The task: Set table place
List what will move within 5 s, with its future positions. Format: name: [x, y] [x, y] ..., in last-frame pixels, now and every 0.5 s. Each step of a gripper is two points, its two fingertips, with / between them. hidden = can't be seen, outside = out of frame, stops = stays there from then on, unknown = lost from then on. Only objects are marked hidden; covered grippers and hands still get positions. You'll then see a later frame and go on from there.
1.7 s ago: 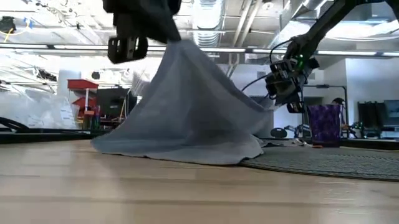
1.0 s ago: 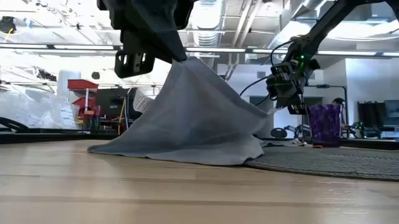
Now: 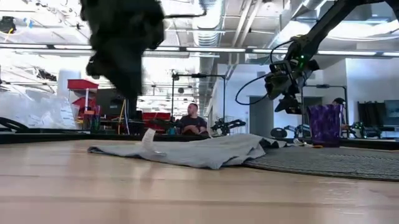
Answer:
grey cloth napkin: [196, 151] [196, 151] [196, 151] [175, 151] [123, 151] [79, 151] [70, 145] [96, 131] [150, 123] [159, 128] [168, 133]
left gripper: [137, 97]/[133, 108] [112, 122]/[113, 124] [105, 141]/[104, 139] [97, 140]/[89, 139] [43, 123]/[39, 123] [0, 106]/[0, 108] [5, 78]/[3, 79] [64, 52]/[60, 52] [146, 60]/[140, 62] [162, 76]/[152, 81] [177, 92]/[163, 100]
right gripper: [269, 98]/[276, 111] [269, 98]/[275, 111] [269, 98]/[275, 111] [264, 100]/[271, 112] [252, 103]/[259, 117] [241, 102]/[250, 116] [239, 89]/[247, 104] [237, 87]/[245, 102] stops

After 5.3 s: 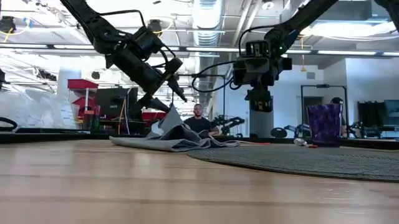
grey cloth napkin: [173, 136] [173, 136] [174, 137] [175, 140] [175, 140] [166, 141] [154, 142] [137, 143] stops
left gripper: [186, 101]/[170, 111] [186, 101]/[170, 111] [180, 102]/[165, 112] [171, 106]/[156, 114] [135, 132]/[141, 129] [109, 143]/[113, 141] [84, 152]/[88, 150] [62, 156]/[66, 153] stops
right gripper: [237, 85]/[246, 99] [237, 85]/[247, 99] [238, 85]/[247, 100] [238, 85]/[247, 100] [236, 85]/[244, 101] [233, 83]/[243, 100] [231, 87]/[236, 98] [227, 100]/[219, 95] [189, 129]/[193, 131] [173, 137]/[179, 137] [163, 141]/[170, 140]

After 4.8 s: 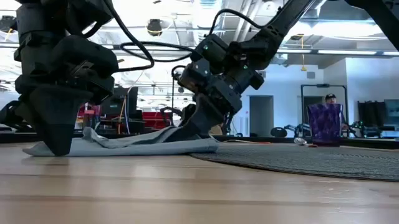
grey cloth napkin: [134, 144] [136, 142] [137, 141] [142, 137] [146, 134] [146, 133] [145, 132] [145, 130] [145, 131] [149, 133] [152, 133]
right gripper: [164, 142]/[171, 141] [161, 141]/[167, 139] [165, 137]/[170, 135] [163, 124]/[167, 124] [161, 113]/[165, 115] [160, 111]/[163, 114] [159, 110]/[162, 112] [161, 110]/[164, 113] [165, 118]/[168, 120] [168, 116]/[172, 119] [168, 106]/[178, 113]

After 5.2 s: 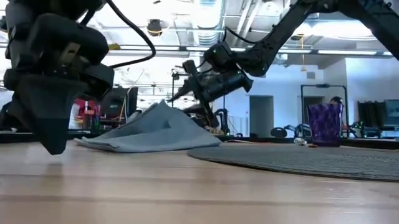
grey cloth napkin: [152, 133] [150, 137] [150, 139] [149, 139] [145, 140] [144, 140] [144, 140] [143, 140] [143, 140] [141, 141] [139, 141]
left gripper: [56, 154]/[59, 152] [97, 135]/[95, 132] [127, 130]/[123, 128] [137, 145]/[134, 142] [132, 149]/[130, 146] [131, 150]/[129, 146] [130, 150]/[128, 147] [130, 150]/[128, 147] [130, 150]/[128, 147] [132, 151]/[130, 147] [136, 144]/[134, 141]
right gripper: [168, 101]/[181, 112] [191, 97]/[207, 102] [191, 101]/[198, 109] [185, 100]/[191, 112] [187, 102]/[192, 116] [183, 106]/[189, 121] [178, 110]/[185, 124] [174, 114]/[181, 128] [171, 114]/[181, 128] [163, 118]/[167, 123] [179, 120]/[183, 124]

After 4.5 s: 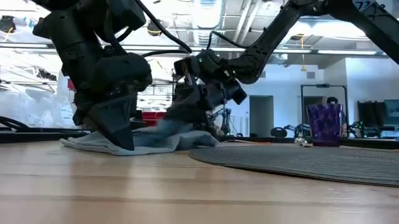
grey cloth napkin: [141, 141] [139, 141] [138, 141] [137, 141] [137, 141] [146, 140] [149, 140] stops
left gripper: [132, 151]/[130, 147] [136, 144]/[134, 141] [140, 138]/[137, 136] [147, 134]/[144, 132] [158, 133]/[155, 131] [158, 146]/[155, 143] [170, 120]/[167, 118] [176, 123]/[173, 122] [170, 135]/[167, 133] [171, 119]/[169, 117] [166, 125]/[164, 123]
right gripper: [163, 118]/[167, 123] [179, 120]/[183, 124] [195, 121]/[199, 124] [204, 128]/[205, 128] [204, 144]/[196, 137] [206, 144]/[203, 139] stops

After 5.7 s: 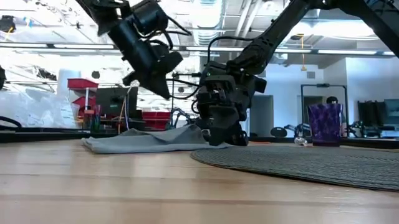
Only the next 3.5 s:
left gripper: [169, 100]/[166, 98] [170, 127]/[168, 125] [170, 129]/[168, 127] [169, 114]/[166, 113] [166, 137]/[164, 135] [168, 109]/[165, 108] [156, 118]/[153, 116] [143, 126]/[141, 125]
right gripper: [213, 146]/[209, 141] [213, 145]/[209, 141] [214, 146]/[211, 141] [216, 147]/[214, 142] [216, 147]/[214, 142] [217, 147]/[215, 143] [213, 99]/[213, 106] [210, 51]/[211, 70]

